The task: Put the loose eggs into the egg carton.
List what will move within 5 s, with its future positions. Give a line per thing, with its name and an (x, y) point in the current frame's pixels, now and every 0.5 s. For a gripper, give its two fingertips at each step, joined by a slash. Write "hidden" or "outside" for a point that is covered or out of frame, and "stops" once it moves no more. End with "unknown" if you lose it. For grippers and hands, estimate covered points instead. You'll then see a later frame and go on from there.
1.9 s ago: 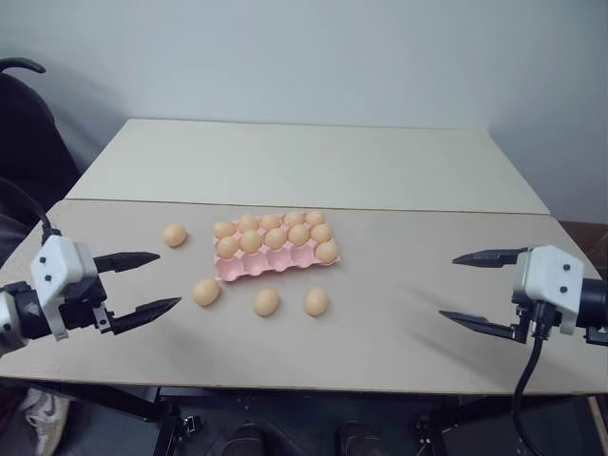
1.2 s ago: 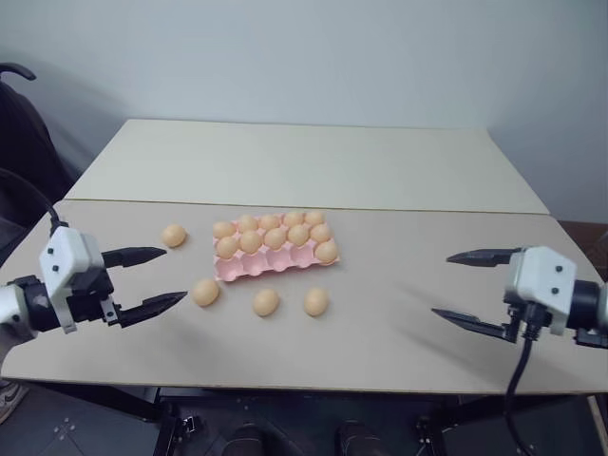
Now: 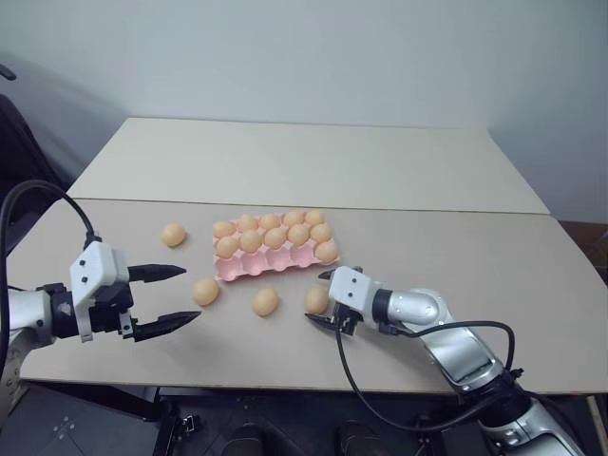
brown egg: (316, 301) (316, 300) (305, 255) (298, 251) (297, 253) (296, 253) (295, 253) (296, 252) (295, 252) (295, 252) hidden
brown egg: (266, 302) (266, 302) (263, 302) (260, 303) (261, 302) (260, 303) (258, 303) (258, 302) (257, 303) (260, 291) (271, 250)
brown egg: (174, 235) (174, 235) (169, 235) (165, 237) (167, 237) (166, 238) (163, 238) stops
left gripper: (187, 271)/(202, 313) (186, 273)/(202, 314) (184, 271)/(200, 312) (185, 272)/(202, 312) (178, 275)/(195, 316) (161, 284)/(178, 324) (148, 291)/(166, 330) (150, 295)/(168, 334) stops
right gripper: (318, 276)/(304, 314) (314, 283)/(303, 312) (306, 241)/(292, 268) (299, 222)/(283, 256) (326, 250)/(313, 292) (353, 268)/(342, 314) (339, 269)/(327, 314) (292, 277)/(278, 319) (261, 282)/(245, 321) (260, 276)/(249, 303) (272, 231)/(259, 260)

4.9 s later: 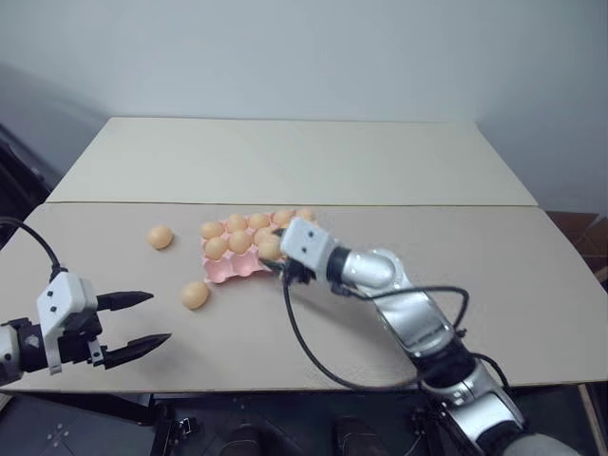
brown egg: (195, 294) (195, 294) (195, 294) (197, 293) (199, 293) (193, 296) (188, 299) (186, 290) (221, 254) (249, 254) (254, 261)
brown egg: (160, 237) (160, 237) (161, 237) (164, 236) (165, 236) (167, 235) (169, 234) stops
left gripper: (154, 295)/(172, 334) (156, 296)/(174, 335) (158, 294)/(176, 333) (154, 287)/(178, 321) (155, 281)/(184, 308) (163, 284)/(192, 306) (172, 287)/(199, 304) (181, 278)/(209, 292) (216, 242)/(243, 257) (245, 230)/(269, 254) (225, 234)/(251, 265)
right gripper: (273, 232)/(259, 259) (272, 229)/(256, 261) (271, 218)/(252, 253) (327, 247)/(312, 289) (371, 270)/(359, 316) (373, 265)/(360, 310) (376, 260)/(360, 303) (377, 257)/(360, 298) stops

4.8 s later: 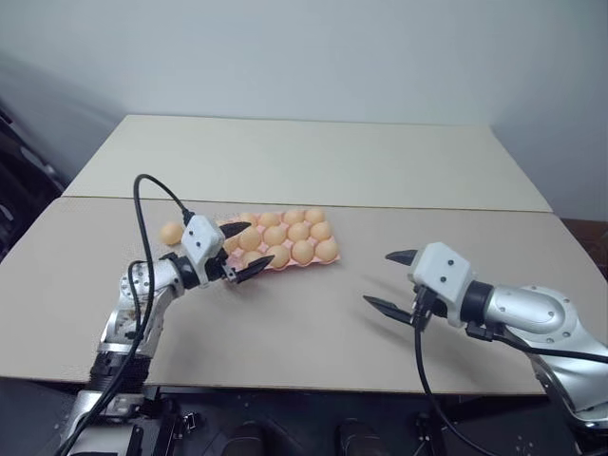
brown egg: (172, 233) (174, 233) (176, 233) (174, 234) (174, 234) (175, 234) (176, 234) (185, 238) (222, 249) (226, 259) (227, 267)
left gripper: (252, 223)/(275, 256) (184, 250)/(214, 279) (130, 263)/(166, 288) (133, 226)/(171, 241) (146, 216)/(185, 227) (156, 221)/(195, 233) (164, 225)/(198, 235) (176, 229)/(203, 239) (219, 237)/(241, 255) (220, 236)/(240, 261) (218, 237)/(237, 267)
right gripper: (385, 256)/(363, 295) (375, 253)/(356, 298) (367, 252)/(351, 301) (370, 258)/(354, 305) (373, 260)/(356, 307) (378, 260)/(360, 306) stops

